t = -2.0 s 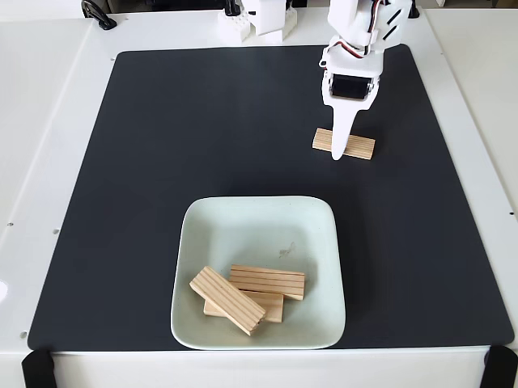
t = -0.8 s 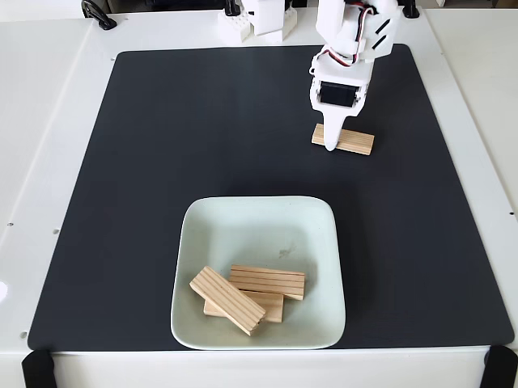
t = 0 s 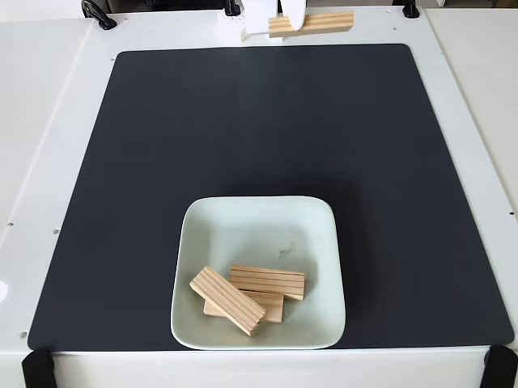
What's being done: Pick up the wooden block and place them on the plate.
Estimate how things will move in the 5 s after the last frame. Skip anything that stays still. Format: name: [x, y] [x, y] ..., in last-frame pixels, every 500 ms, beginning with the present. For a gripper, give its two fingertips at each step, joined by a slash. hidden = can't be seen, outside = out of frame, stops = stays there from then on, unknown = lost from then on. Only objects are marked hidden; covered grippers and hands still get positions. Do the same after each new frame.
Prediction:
wooden block: [311, 24] [265, 123] [265, 173] [265, 222] [257, 242] stops
gripper: [294, 37]/[295, 33] [249, 120]/[248, 119] [249, 210]/[249, 217] [252, 217]/[251, 224] [243, 216]/[236, 251] [246, 215]/[244, 224] [258, 183]/[258, 184] [275, 8]/[275, 7] outside outside outside

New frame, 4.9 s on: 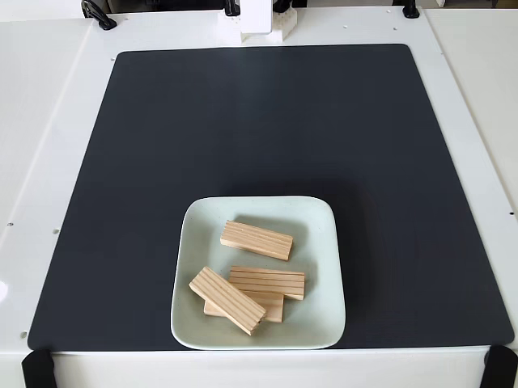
gripper: outside [256, 11]/[255, 10] [262, 84]/[262, 84] [262, 89]/[262, 89] stops

